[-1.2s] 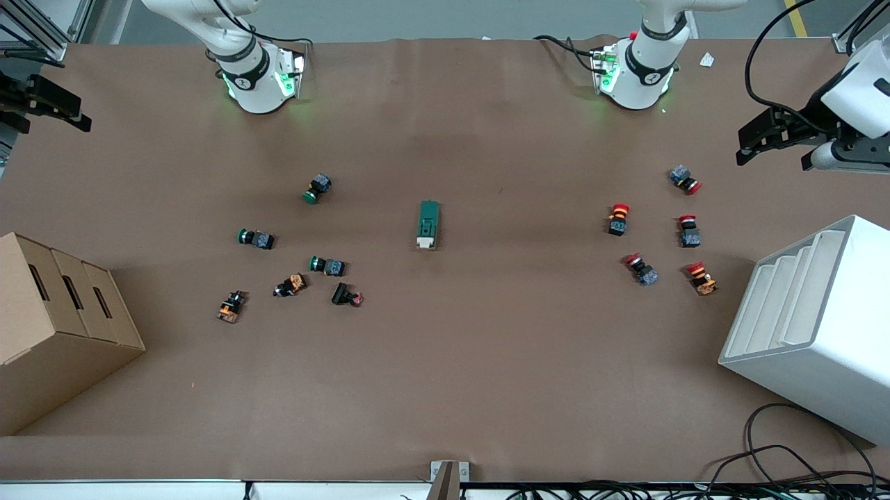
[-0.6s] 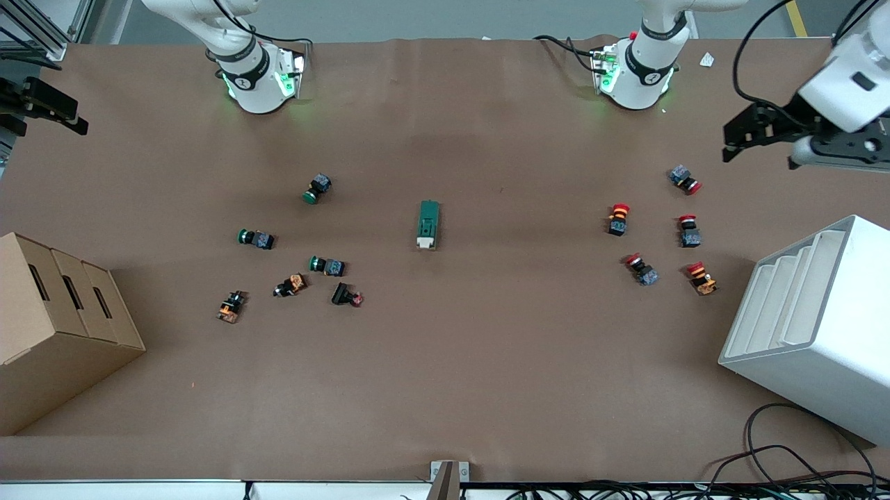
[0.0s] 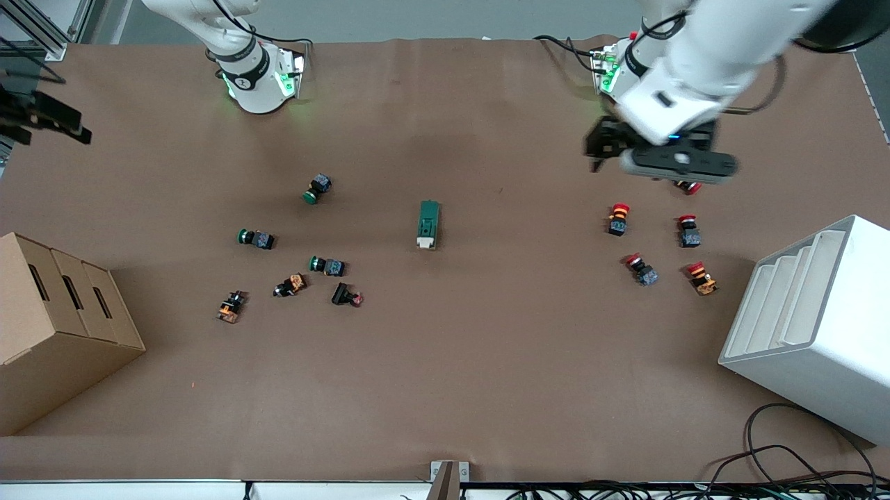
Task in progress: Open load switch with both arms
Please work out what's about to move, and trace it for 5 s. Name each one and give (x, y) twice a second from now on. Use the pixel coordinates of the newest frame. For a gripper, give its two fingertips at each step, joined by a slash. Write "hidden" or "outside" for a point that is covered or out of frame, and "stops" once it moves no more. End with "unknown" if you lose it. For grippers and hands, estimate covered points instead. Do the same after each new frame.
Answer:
robot's left gripper: (600, 167)/(657, 174) (474, 169)/(525, 165) (419, 176)/(459, 163) (404, 191)/(437, 178) (408, 204)/(440, 195) (409, 206)/(442, 204) (411, 211)/(445, 212) (419, 218)/(453, 218) stops
robot's right gripper: (32, 140)/(88, 139) (78, 217)/(128, 216) (100, 212)/(145, 221) (137, 205)/(179, 224) (185, 221)/(223, 246) (292, 223)/(321, 255) (379, 232)/(396, 267) (407, 220)/(420, 254) (411, 202)/(425, 235) (409, 185)/(423, 219) (413, 178)/(428, 211)

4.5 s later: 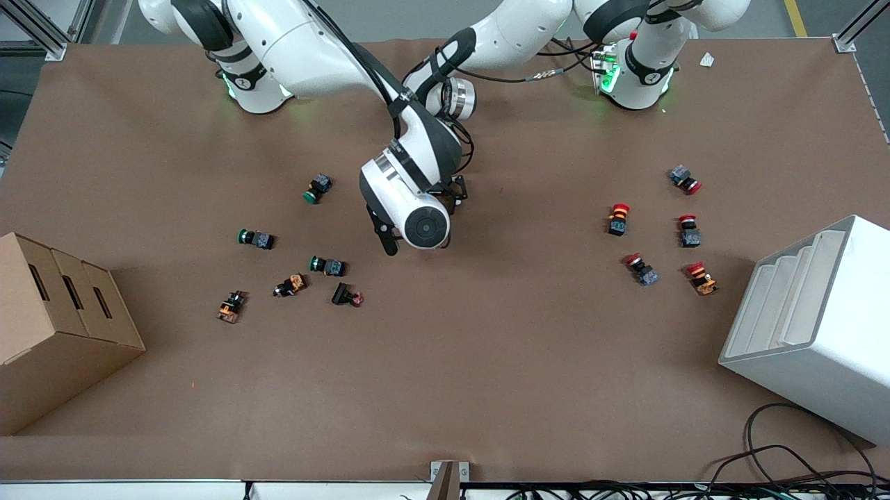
robot's left gripper: (419, 218)/(453, 218) (419, 218)/(453, 218) (419, 218)/(453, 218) (419, 220)/(453, 219) (414, 221)/(449, 213) (404, 216)/(442, 204) (418, 214)/(461, 202) (459, 218)/(510, 208) (550, 214)/(607, 207) (641, 208)/(702, 201) (729, 190)/(793, 188)
robot's right gripper: (409, 186)/(423, 220) (413, 178)/(427, 210) (399, 193)/(419, 223) (259, 255)/(298, 275) (154, 270)/(203, 275) (61, 264)/(112, 265) (77, 257)/(126, 257) (66, 226)/(117, 224) (64, 216)/(118, 213) (50, 197)/(106, 195) (53, 168)/(108, 167)

